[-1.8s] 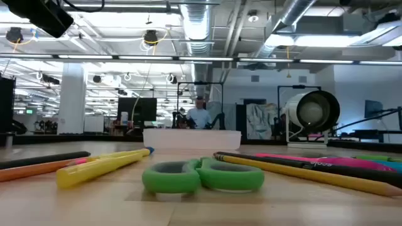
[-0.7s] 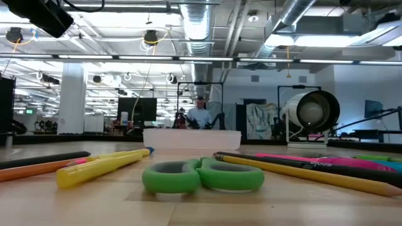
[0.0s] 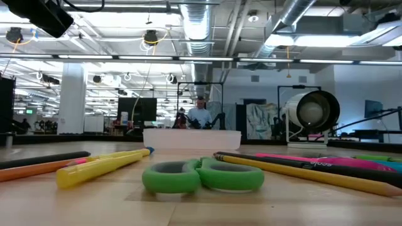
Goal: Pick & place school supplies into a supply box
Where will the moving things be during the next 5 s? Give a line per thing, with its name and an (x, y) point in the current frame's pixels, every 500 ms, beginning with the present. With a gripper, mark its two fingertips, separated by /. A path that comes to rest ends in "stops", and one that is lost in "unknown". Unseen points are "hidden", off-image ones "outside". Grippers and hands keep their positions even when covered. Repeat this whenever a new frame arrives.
robot's left gripper: (64, 31)/(64, 31) (70, 23)/(70, 23) (72, 22)/(72, 22) outside outside outside outside outside (150, 13)/outside (128, 45)/(124, 35) (134, 51)/(132, 47)
robot's right gripper: outside outside outside outside outside outside outside outside outside (334, 54)/(339, 62) (401, 98)/outside

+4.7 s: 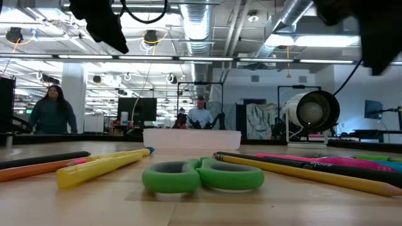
green pen: (389, 159) (389, 159) (389, 159) (389, 159) (389, 159) (389, 159) (383, 159) (356, 136) (328, 114) (301, 92) (248, 79)
robot's left gripper: (128, 52)/(125, 45) (138, 49)/(137, 44) (138, 48)/(137, 42) (139, 47)/(139, 42) (139, 48)/(140, 42) (140, 47)/(141, 42) (140, 47)/(143, 42) (141, 47)/(143, 42) (141, 47)/(143, 42) (141, 47)/(143, 42) (116, 64)/(119, 59)
robot's right gripper: (372, 68)/(380, 75) outside outside outside outside outside (398, 173)/(399, 173) (375, 162)/(375, 162) (331, 117)/(331, 117) (292, 91)/(292, 91) (244, 77)/(245, 78)

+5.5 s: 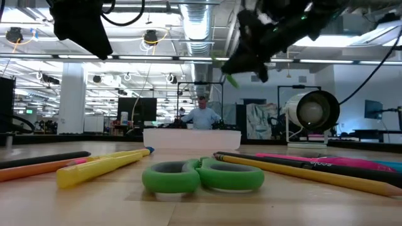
green pen: (225, 72) (219, 100) (213, 128) (210, 145) stops
robot's left gripper: (107, 59)/(111, 55) (105, 57)/(109, 52) (105, 53)/(109, 48) (92, 64)/(95, 57) (81, 113)/(89, 100) (44, 131)/(64, 122) (57, 142)/(78, 133) (34, 161)/(53, 156) (35, 161)/(50, 156) (29, 171)/(45, 167) (9, 177)/(20, 178)
robot's right gripper: (221, 72)/(222, 73) (201, 104)/(201, 104) (208, 117)/(210, 118) (209, 77)/(212, 81) (250, 37)/(250, 41) (277, 21)/(276, 25) (280, 18)/(280, 23) stops

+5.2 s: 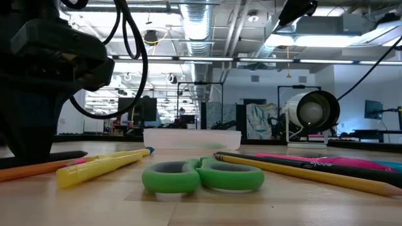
black pen: (36, 159) (39, 159) (40, 159) (40, 159) (62, 148) (118, 121) (174, 94) (183, 100) (183, 121) (180, 145) (180, 145)
robot's left gripper: (6, 178)/(12, 179) (11, 180)/(11, 181) (25, 177)/(24, 179) (34, 176)/(35, 176) (58, 158)/(61, 157) (119, 110)/(121, 108) (176, 95)/(178, 94) (186, 98)/(187, 98) (188, 104)/(188, 104) (187, 112)/(189, 112) (185, 84)/(185, 79)
robot's right gripper: (280, 20)/(280, 24) (280, 20)/(280, 24) (280, 19)/(280, 24) (281, 17)/(281, 22) (281, 17)/(281, 22) (277, 14)/(277, 20) (276, 13)/(276, 19) (274, 12)/(276, 18) (264, 0)/(266, 8) (263, 9)/(266, 16) (298, 56)/(303, 61)

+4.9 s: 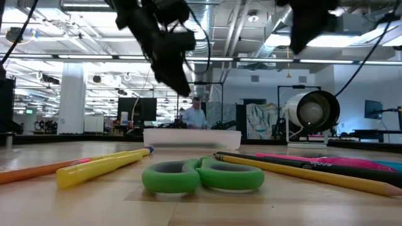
gray pen: (349, 159) (349, 159) (349, 159) (349, 159) (349, 159) (347, 159) (340, 158) (340, 158) (340, 158) (340, 158) (327, 138)
robot's left gripper: (188, 93)/(189, 90) (164, 65)/(162, 60) (161, 57)/(159, 51) (161, 54)/(160, 48) stops
robot's right gripper: (293, 50)/(296, 54) (322, 88)/(331, 92) (337, 129)/(350, 130) (340, 153)/(352, 154) (342, 165)/(355, 167) (357, 169)/(360, 169) (355, 169)/(357, 169) (351, 169)/(354, 169) (351, 169)/(354, 169) (351, 169)/(352, 169) (348, 153)/(349, 153)

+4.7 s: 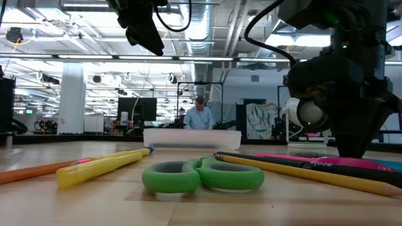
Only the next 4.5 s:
gray pen: (340, 158) (319, 124) (277, 96) (220, 92) (201, 119) (202, 144) stops
robot's left gripper: (162, 54)/(162, 49) (162, 54)/(162, 49) (161, 55)/(162, 49) (143, 56)/(145, 51) (129, 52)/(132, 48) (126, 50)/(129, 47) (120, 59)/(126, 52) (99, 65)/(105, 46) (87, 133)/(94, 114) (66, 133)/(64, 126)
robot's right gripper: (350, 165)/(351, 166) (338, 142)/(339, 142) (264, 85)/(264, 86) (221, 97)/(221, 98) (200, 112)/(200, 112) (201, 113)/(204, 115) (219, 65)/(221, 69) (256, 30)/(256, 34) (275, 16)/(274, 21) (283, 8)/(282, 13)

